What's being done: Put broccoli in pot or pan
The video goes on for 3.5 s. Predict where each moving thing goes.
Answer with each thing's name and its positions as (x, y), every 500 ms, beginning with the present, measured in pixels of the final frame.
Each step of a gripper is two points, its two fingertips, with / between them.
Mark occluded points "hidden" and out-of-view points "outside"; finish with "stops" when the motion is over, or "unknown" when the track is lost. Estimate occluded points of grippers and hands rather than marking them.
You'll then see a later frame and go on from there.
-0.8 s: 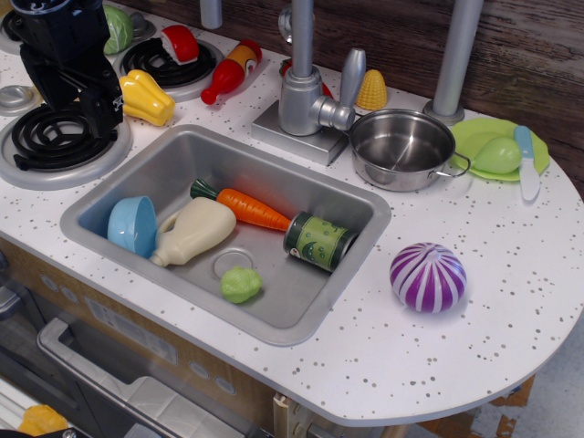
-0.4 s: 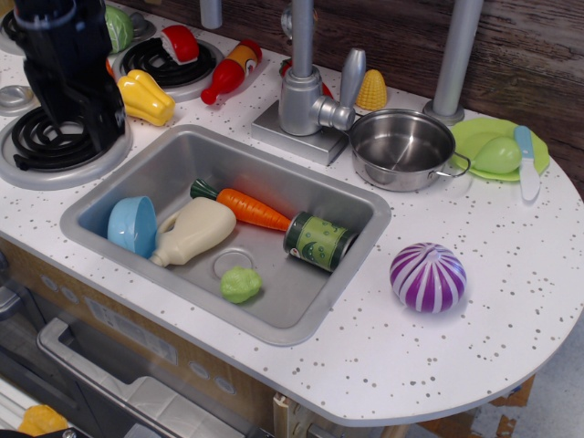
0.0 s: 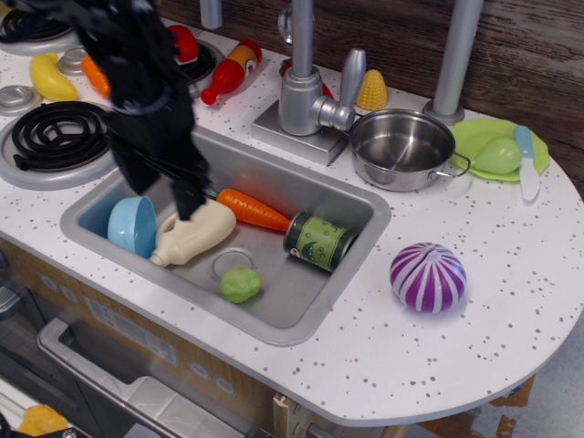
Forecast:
light green toy broccoli: (240, 285) (240, 285) (240, 285) (239, 285) (238, 285) (245, 269) (304, 186) (372, 118)
black robot gripper: (140, 192)/(186, 218) (178, 232)/(225, 255) (216, 273)/(265, 293) (215, 284)/(263, 300) (220, 286)/(256, 297) (226, 268)/(263, 283) (284, 183)/(326, 199) (352, 116)/(394, 130)

